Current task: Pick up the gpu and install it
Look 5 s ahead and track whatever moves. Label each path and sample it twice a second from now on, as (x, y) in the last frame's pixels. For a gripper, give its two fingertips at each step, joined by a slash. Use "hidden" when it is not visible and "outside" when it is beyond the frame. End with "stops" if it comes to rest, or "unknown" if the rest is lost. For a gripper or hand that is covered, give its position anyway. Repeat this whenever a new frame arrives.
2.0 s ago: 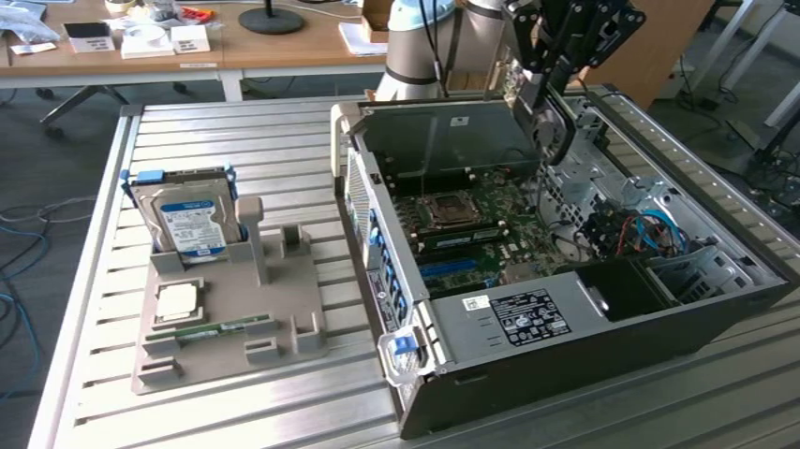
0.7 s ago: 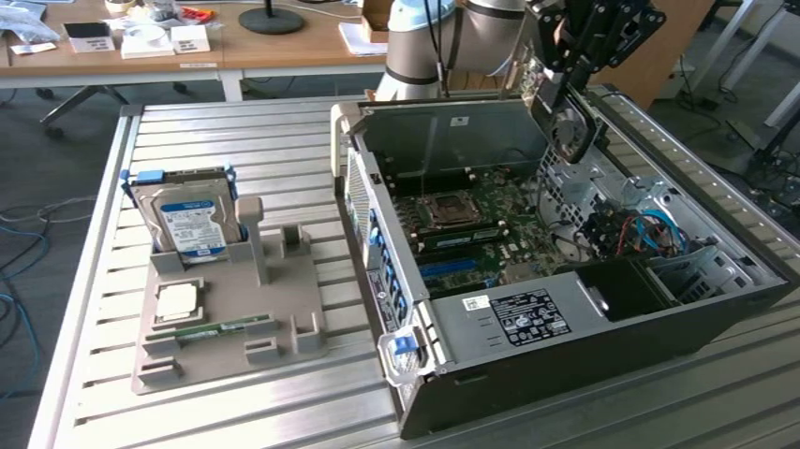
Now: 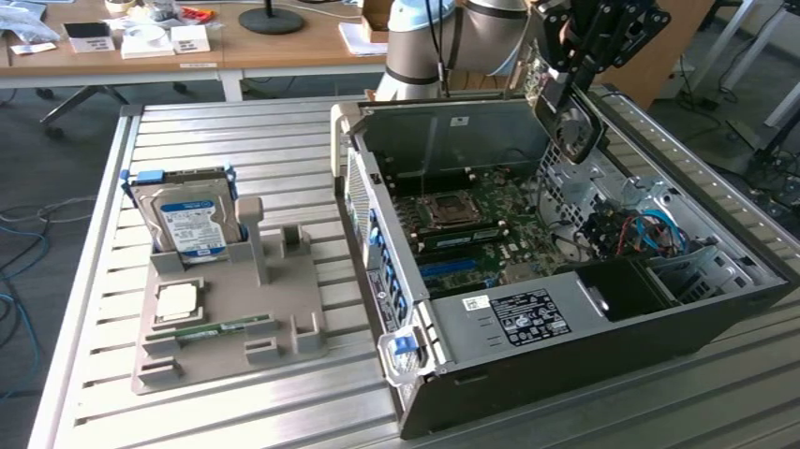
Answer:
green graphics card with black fan: (561, 106) (562, 105) (566, 104) (572, 102) (580, 101) (588, 101) (596, 100) (605, 100) (610, 98) stops
gripper: (572, 97)/(558, 98) (573, 97)/(559, 98) (579, 96)/(565, 97) (586, 96)/(572, 96) (593, 95)/(580, 96) (603, 94)/(589, 95) (611, 94)/(598, 94) (619, 93)/(606, 94) (626, 92)/(613, 93) stops

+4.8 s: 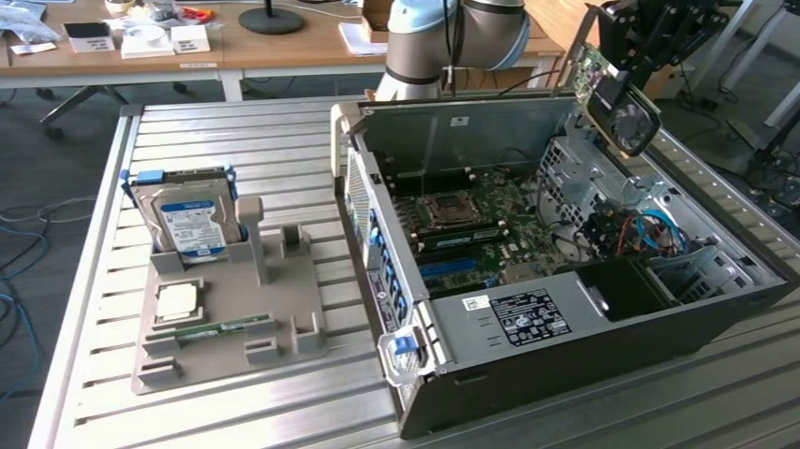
green graphics card with black fan: (612, 97) (614, 98) (614, 102) (615, 106) (613, 111) (610, 117) (608, 120) (606, 123) stops
gripper: (628, 92)/(615, 93) (631, 92)/(618, 93) (630, 96)/(617, 97) (631, 99)/(618, 100) (630, 104)/(617, 104) (626, 111)/(613, 111) (622, 117)/(610, 118) stops

